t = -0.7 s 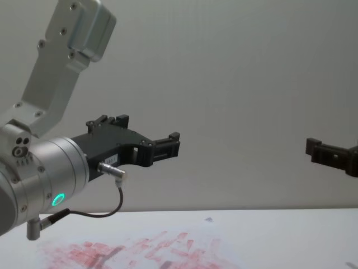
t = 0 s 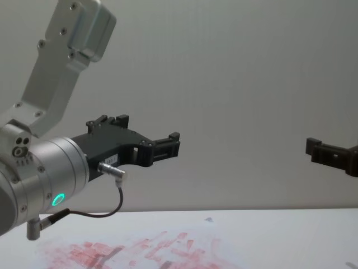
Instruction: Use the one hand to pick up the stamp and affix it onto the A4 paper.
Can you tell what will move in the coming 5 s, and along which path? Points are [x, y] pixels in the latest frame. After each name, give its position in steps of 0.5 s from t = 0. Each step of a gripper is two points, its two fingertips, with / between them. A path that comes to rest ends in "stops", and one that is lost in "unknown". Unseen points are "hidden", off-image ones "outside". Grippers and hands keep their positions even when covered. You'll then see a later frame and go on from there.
wooden stamp: hidden hidden hidden hidden hidden hidden hidden hidden hidden [357, 212] [325, 218]

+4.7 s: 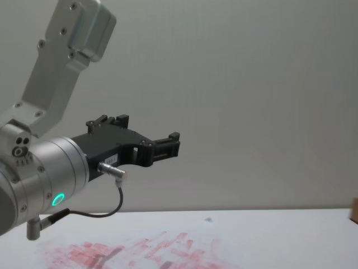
wooden stamp: [357, 212] [303, 222] [249, 232] [214, 244] [210, 257] [227, 226] [250, 183] [286, 153] [355, 171] hidden hidden
right gripper: outside outside outside [213, 238]/[224, 231] [209, 254]/[218, 246] [227, 222]/[237, 215] [251, 178]/[262, 172] [270, 142]/[282, 138] outside outside outside

